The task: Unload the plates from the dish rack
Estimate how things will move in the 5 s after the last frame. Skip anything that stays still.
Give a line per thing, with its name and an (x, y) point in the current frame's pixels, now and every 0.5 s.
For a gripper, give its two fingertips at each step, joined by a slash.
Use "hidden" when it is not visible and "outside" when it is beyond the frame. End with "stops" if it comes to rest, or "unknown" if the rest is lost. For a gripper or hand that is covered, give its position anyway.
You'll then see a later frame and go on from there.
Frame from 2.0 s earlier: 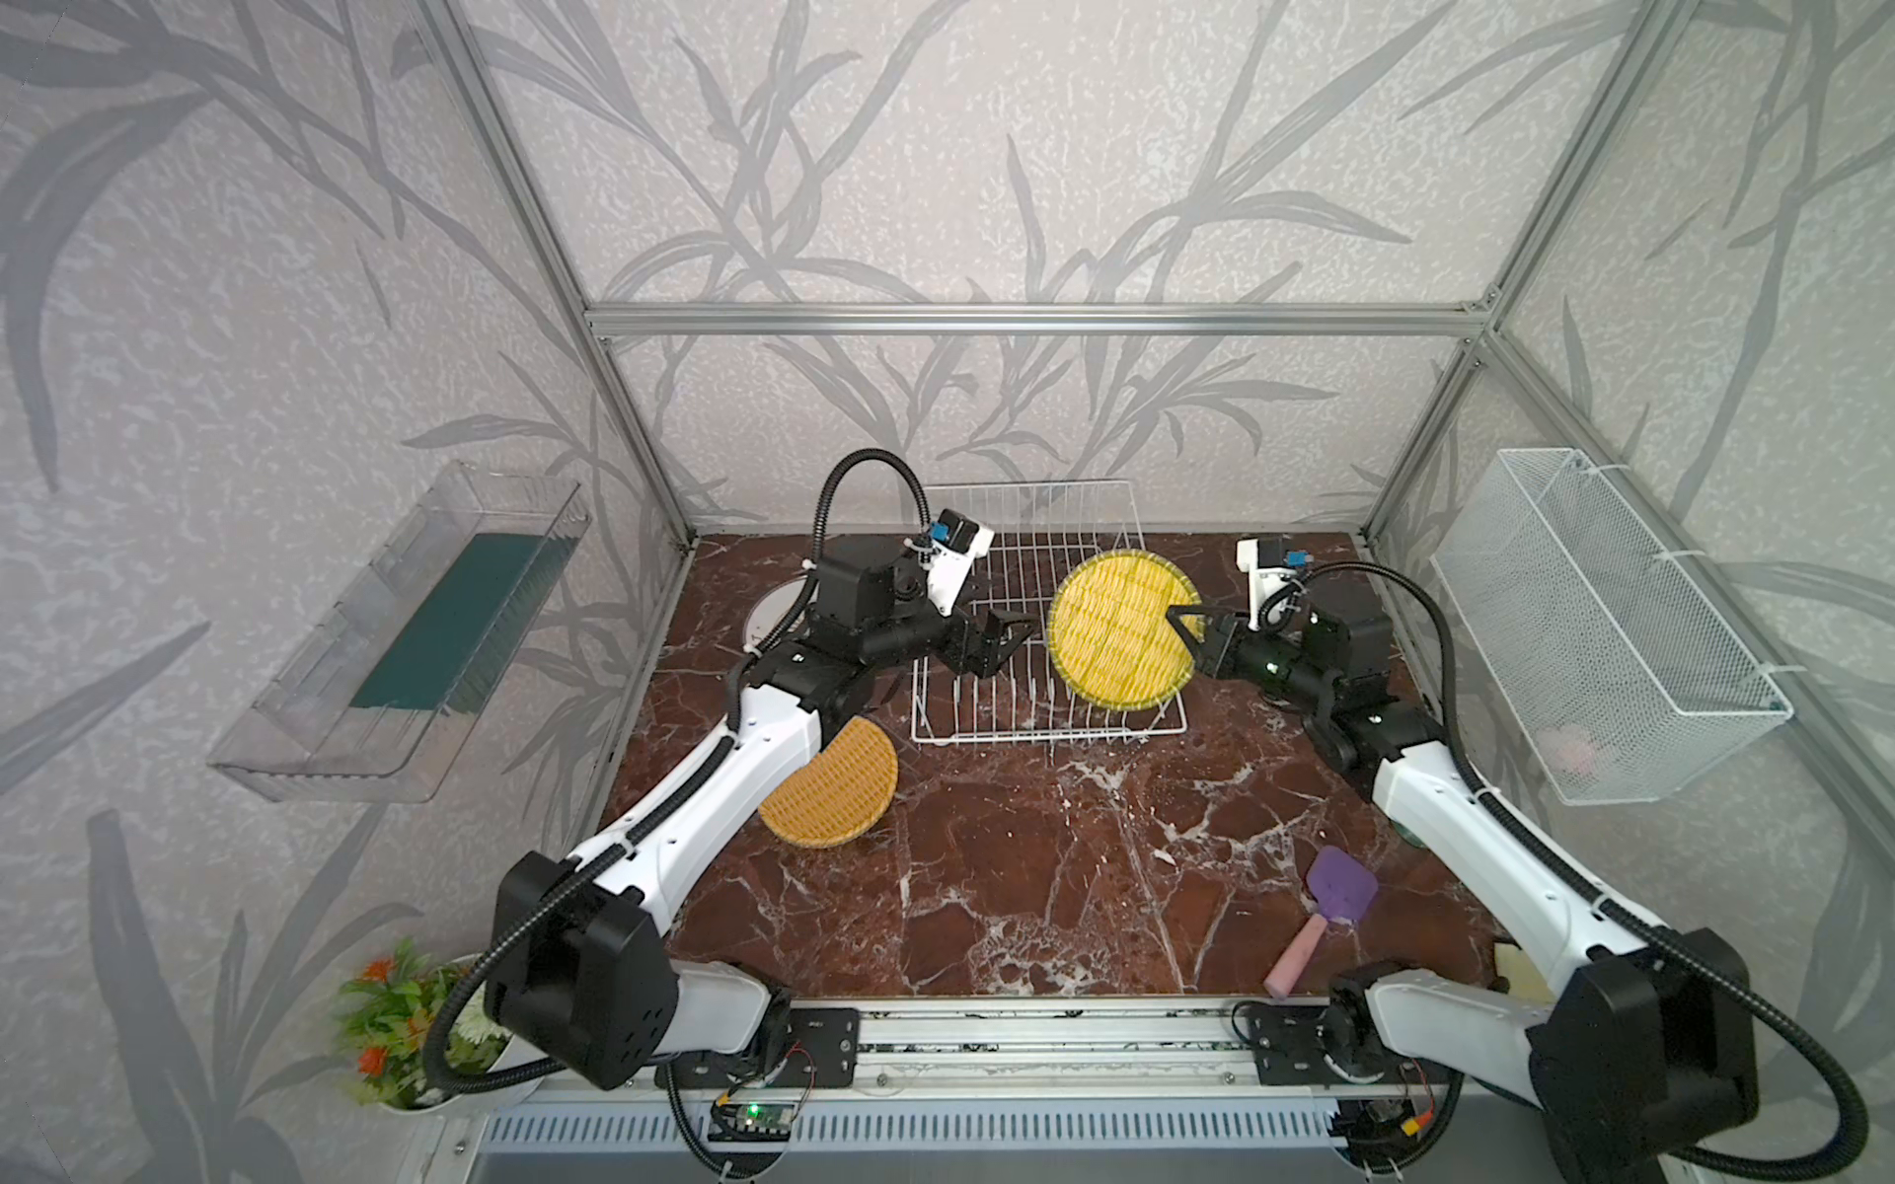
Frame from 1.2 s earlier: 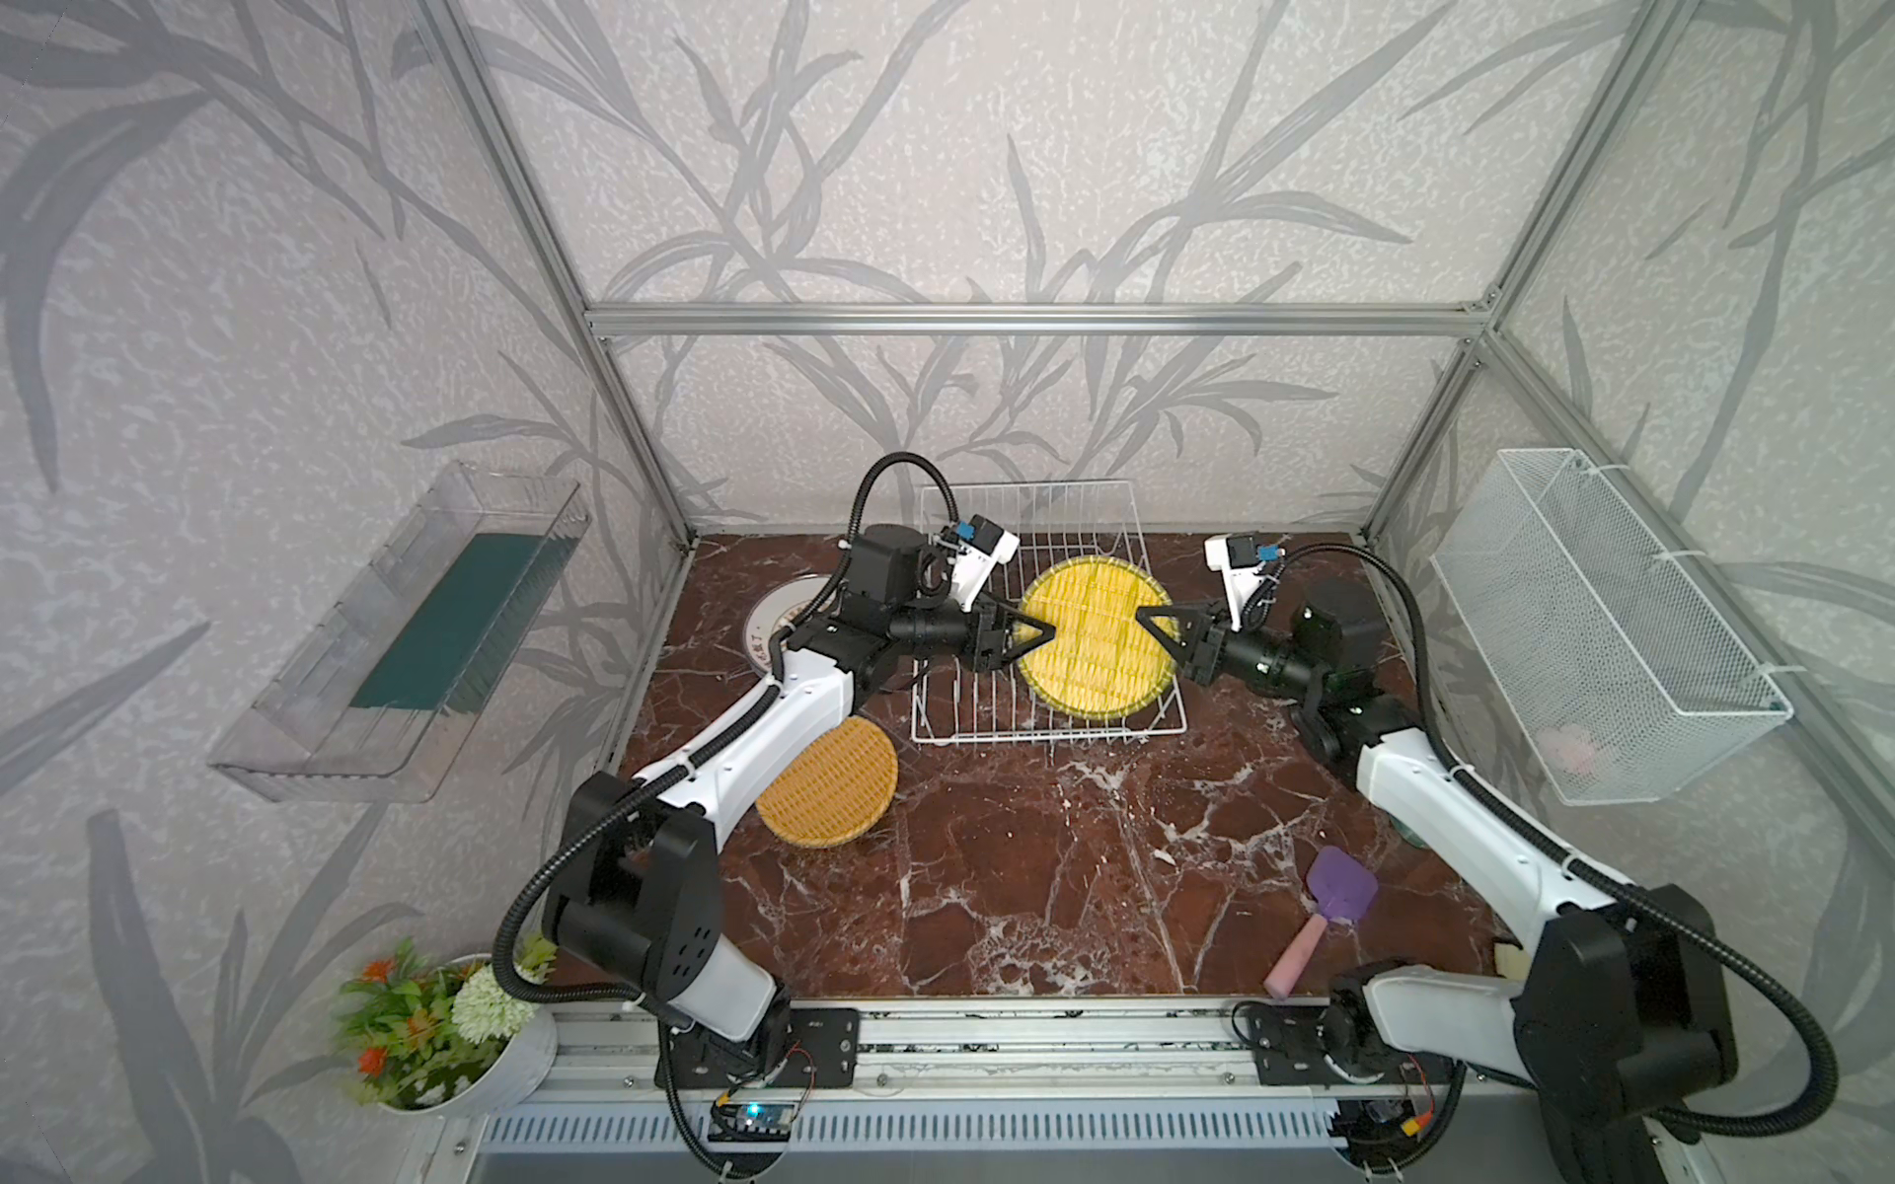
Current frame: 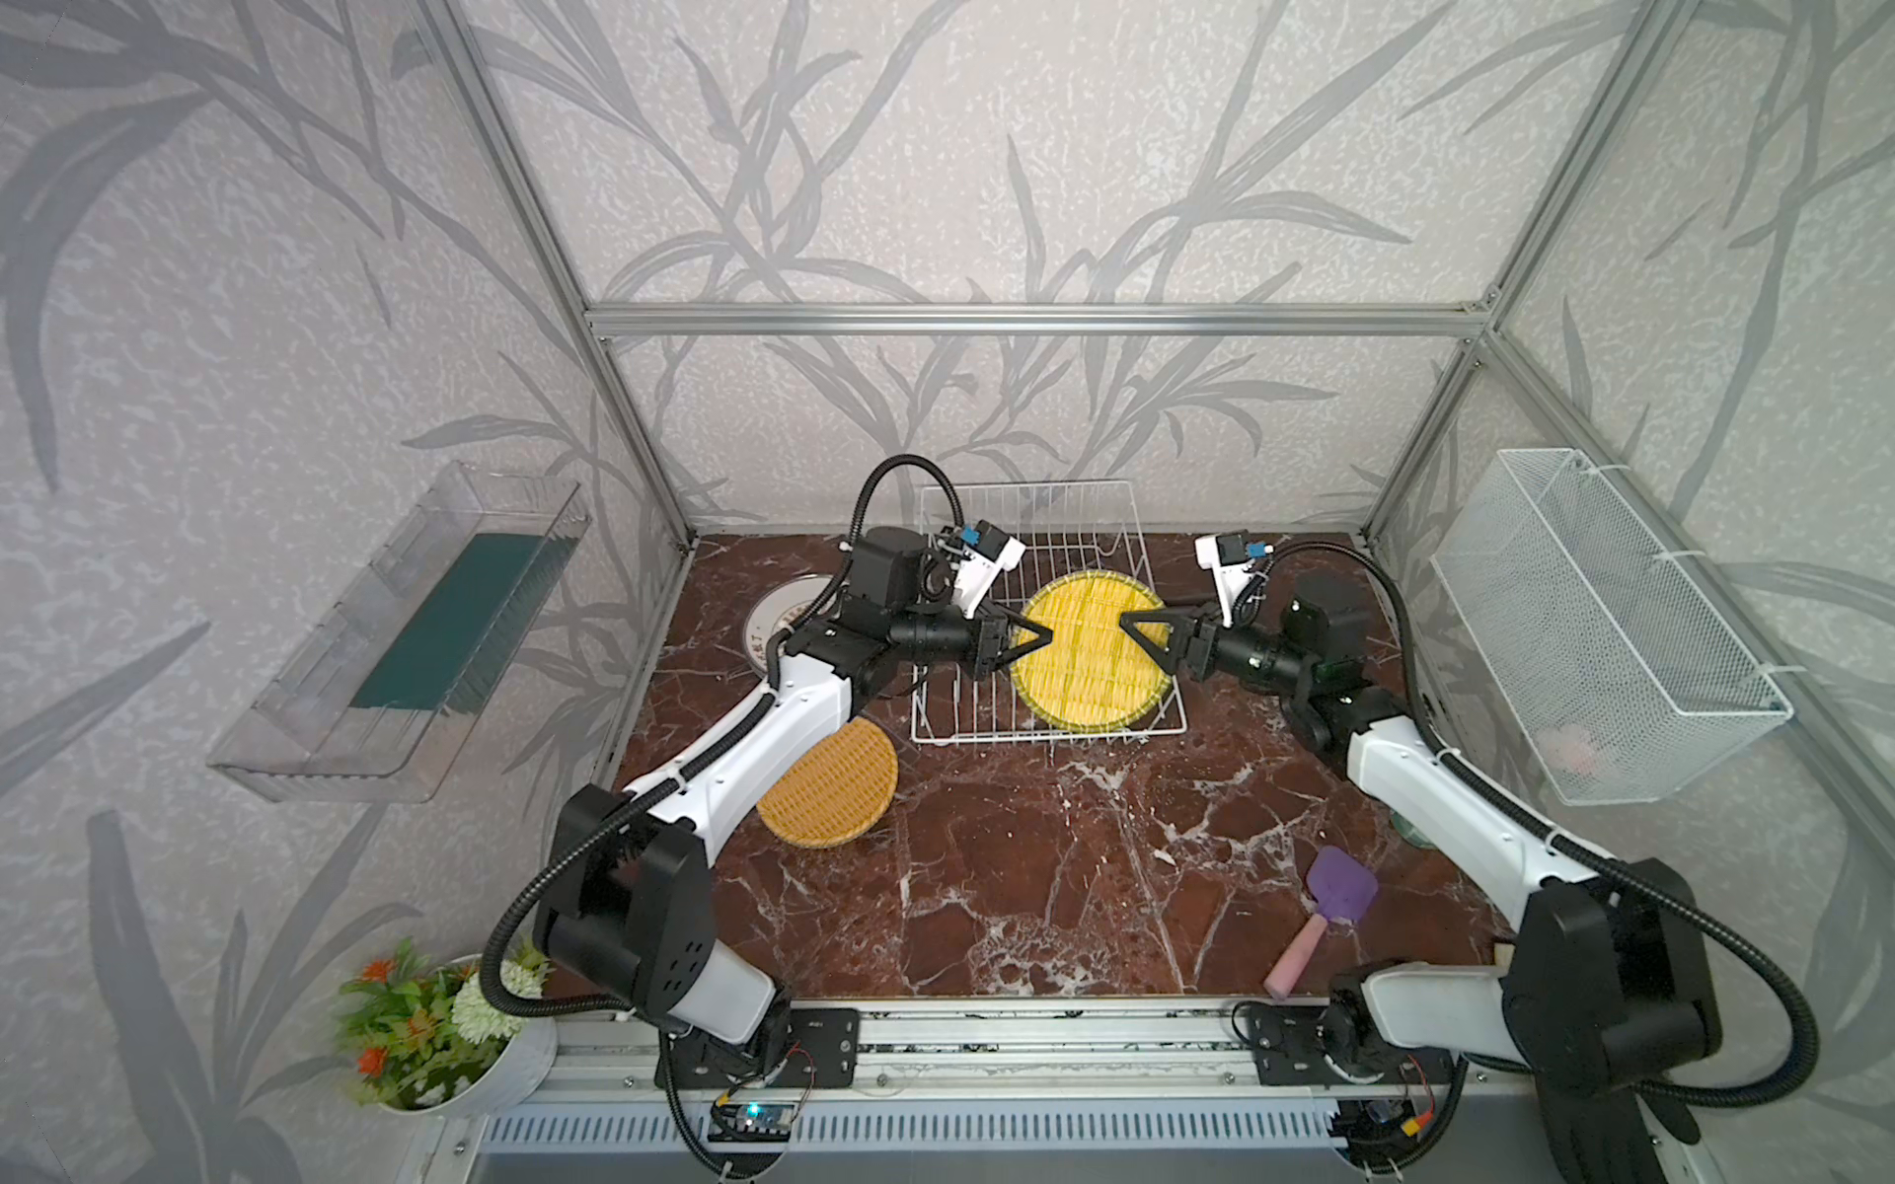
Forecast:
yellow woven plate: (1090, 648) (1039, 601) (844, 619) (784, 702) (807, 730) (814, 741) (817, 752) (818, 761) (822, 771) stops
left gripper: (1051, 630)/(1048, 639) (1001, 595)/(995, 604) (811, 636)/(817, 648) (767, 725)/(762, 735) (780, 751)/(777, 763) (788, 760)/(783, 772) (791, 770)/(785, 781) (792, 776)/(786, 788) (800, 776)/(791, 792) (802, 765)/(786, 795) (800, 758)/(776, 796)
right gripper: (1119, 613)/(1125, 628) (1158, 616)/(1175, 657) (1167, 642)/(1184, 678) (1154, 652)/(1168, 688) (1148, 655)/(1163, 693) (1142, 656)/(1159, 695) stops

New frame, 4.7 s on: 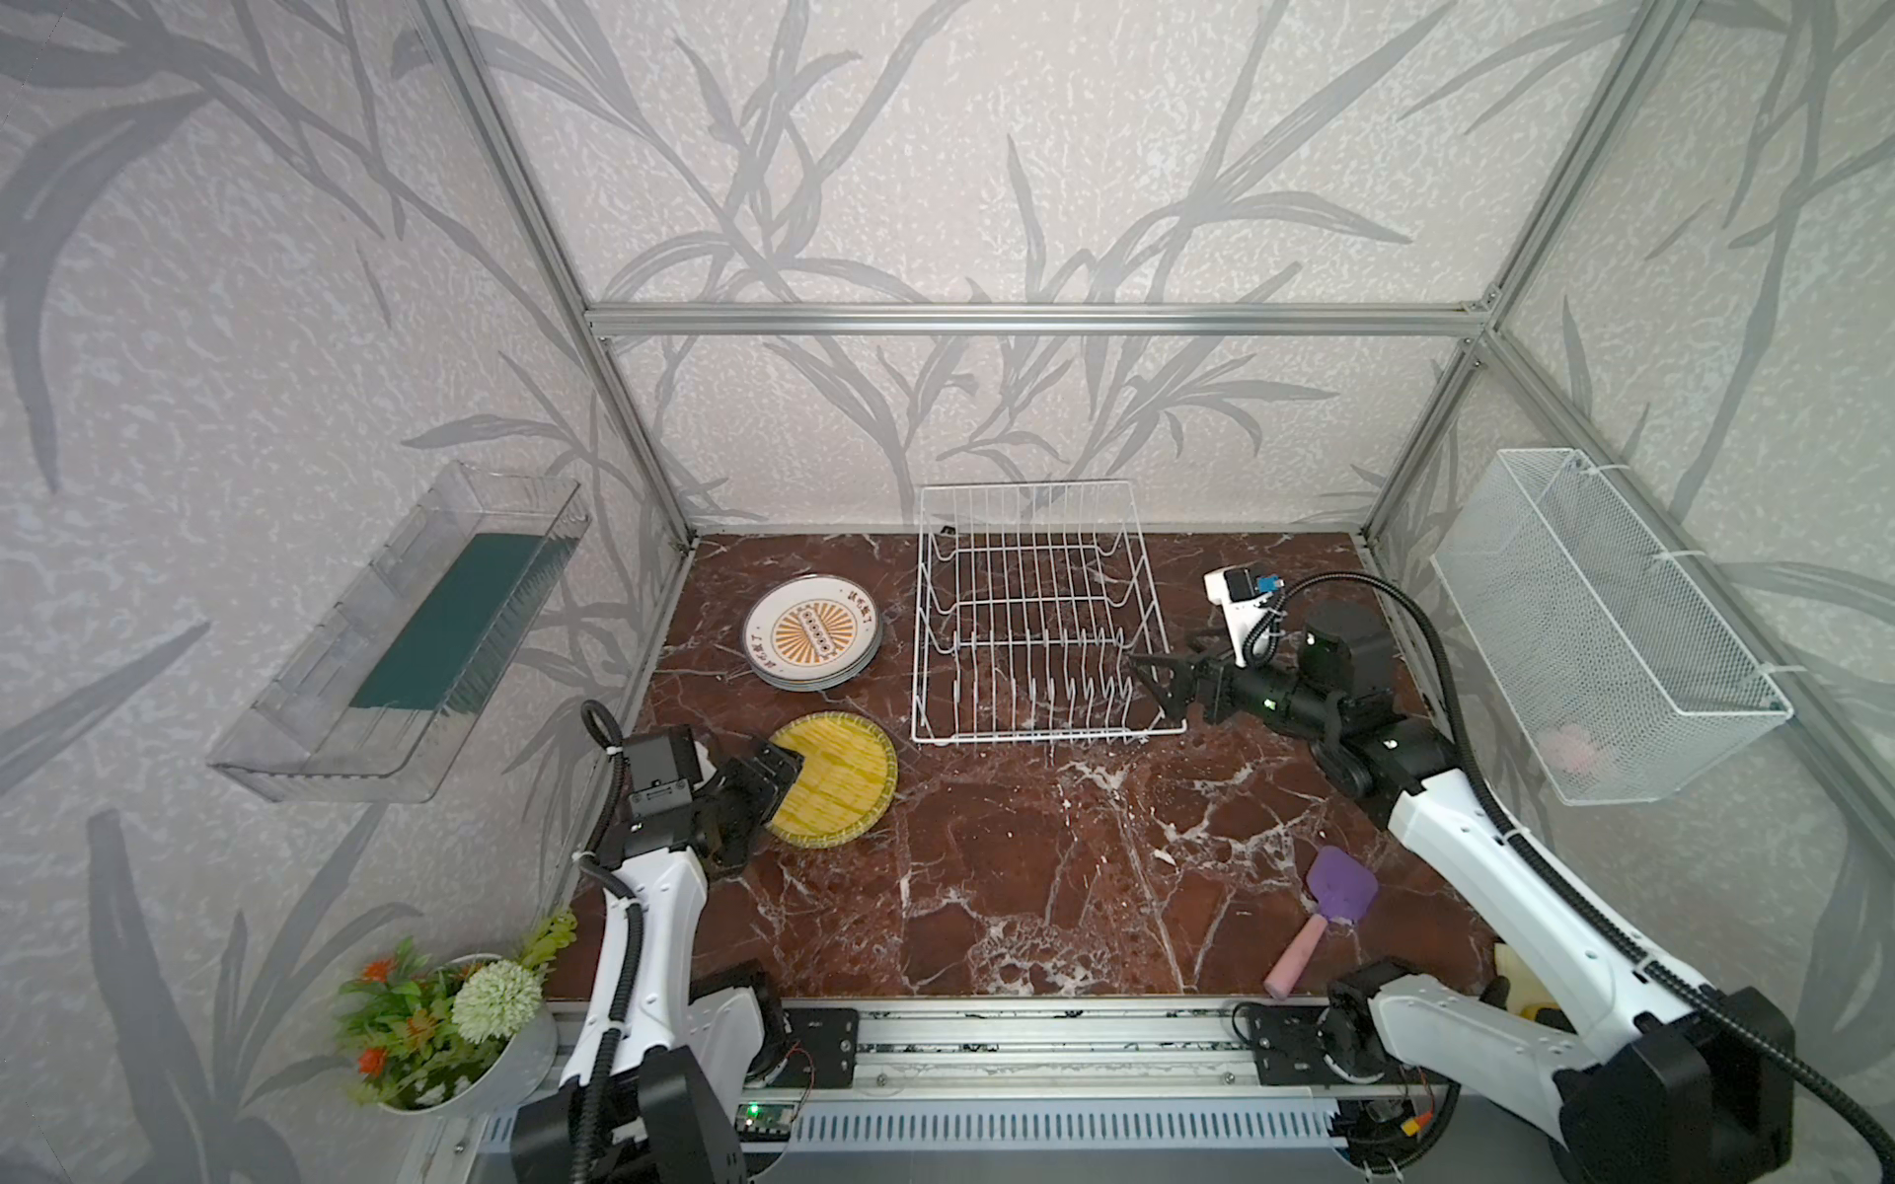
left gripper: (802, 758)/(782, 796) (770, 734)/(769, 775) (723, 696)/(754, 739) (743, 687)/(767, 728) (764, 694)/(785, 730) (783, 702)/(802, 735) (794, 707)/(811, 740) (800, 697)/(816, 731) (814, 686)/(827, 720) stops
right gripper: (1128, 657)/(1146, 693) (1139, 654)/(1154, 691) (1192, 673)/(1197, 711) (1243, 707)/(1241, 740) (1229, 707)/(1226, 740) stops

